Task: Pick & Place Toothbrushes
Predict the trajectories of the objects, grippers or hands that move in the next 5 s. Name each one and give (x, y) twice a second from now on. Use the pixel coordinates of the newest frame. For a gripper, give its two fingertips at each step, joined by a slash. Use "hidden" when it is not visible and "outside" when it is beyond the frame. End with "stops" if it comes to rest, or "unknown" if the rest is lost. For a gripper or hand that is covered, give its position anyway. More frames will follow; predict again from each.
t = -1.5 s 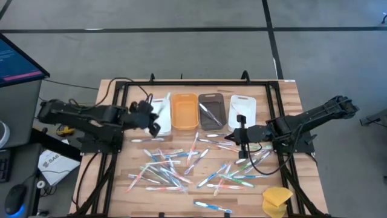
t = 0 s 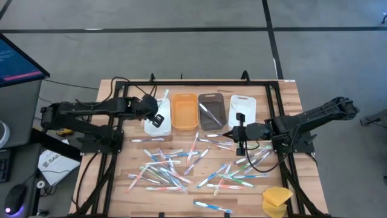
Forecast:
green toothbrush: (160, 105) (160, 110) (159, 115) (158, 119) (158, 119) (159, 120) stops
robot's left gripper: (155, 111)/(156, 111) (153, 117)/(154, 118) (154, 121)/(154, 121) (154, 123)/(154, 123) (156, 124)/(157, 125) (156, 122)/(159, 125) (157, 115)/(160, 117) (162, 116)/(165, 119) (166, 117)/(169, 120) (167, 117)/(169, 120) (169, 122)/(171, 125)

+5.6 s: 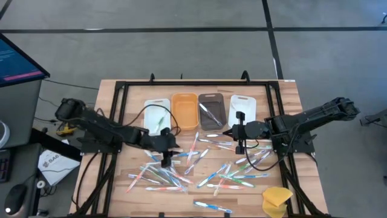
blue toothbrush: (183, 154) (183, 154) (183, 154) (183, 154) (183, 154) (183, 148) (183, 138) (183, 122) (191, 105) (187, 105) (185, 107)
robot's left gripper: (179, 147)/(180, 152) (183, 152)/(183, 157) (183, 152)/(183, 157) (184, 152)/(183, 157) (183, 154)/(183, 157) (184, 154)/(184, 155) (184, 149)/(184, 149) (185, 120)/(185, 121) (192, 105)/(192, 105) (188, 105)/(188, 105) (185, 105)/(185, 105)

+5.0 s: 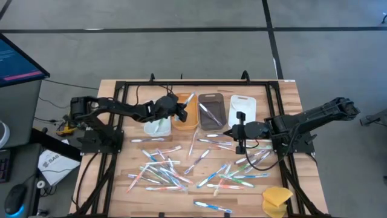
robot's left gripper: (185, 105)/(185, 105) (185, 107)/(186, 107) (184, 109)/(184, 109) (184, 110)/(185, 111) (184, 110)/(185, 111) (183, 110)/(186, 111) (186, 106)/(188, 108) (189, 115)/(190, 118) (185, 141)/(185, 145) (180, 148)/(179, 152) (183, 150)/(183, 154)
robot's right gripper: (223, 133)/(223, 133) (223, 134)/(223, 134) (223, 134)/(223, 134) (223, 133)/(223, 133) (223, 133)/(223, 133) (223, 134)/(223, 134) (223, 134)/(223, 134) (227, 141)/(226, 138) (237, 148)/(237, 141) (235, 153)/(236, 144) (231, 159)/(232, 150)

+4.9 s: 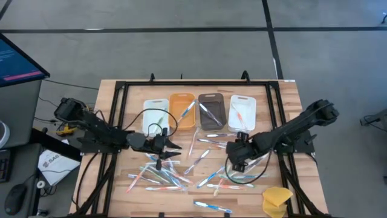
orange toothbrush: (232, 150) (232, 150) (232, 150) (235, 150) (238, 151) (239, 152) (239, 152) (243, 149) (249, 138) (252, 123) (250, 119)
robot's left gripper: (182, 149)/(182, 154) (187, 142)/(186, 146) (188, 136)/(188, 141) stops
robot's right gripper: (232, 158)/(233, 149) (230, 155)/(232, 148) (230, 153)/(232, 147) (232, 153)/(234, 147) (233, 152)/(234, 148) (234, 150)/(234, 150) (235, 151)/(235, 150) (239, 146)/(239, 146) (249, 132)/(249, 132) (252, 118)/(252, 118) (243, 112)/(243, 111)

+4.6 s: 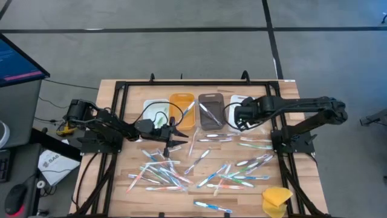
orange toothbrush: (253, 120) (249, 118) (246, 117) (244, 116) stops
robot's right gripper: (250, 117)/(250, 117) (243, 110)/(243, 109) (241, 110)/(241, 110) (242, 112)/(242, 112) (241, 115)/(242, 115) (241, 115)/(242, 115) (239, 115)/(241, 114) (236, 115)/(243, 112) (234, 112)/(240, 109) (227, 124)/(230, 120) (216, 140)/(216, 134)

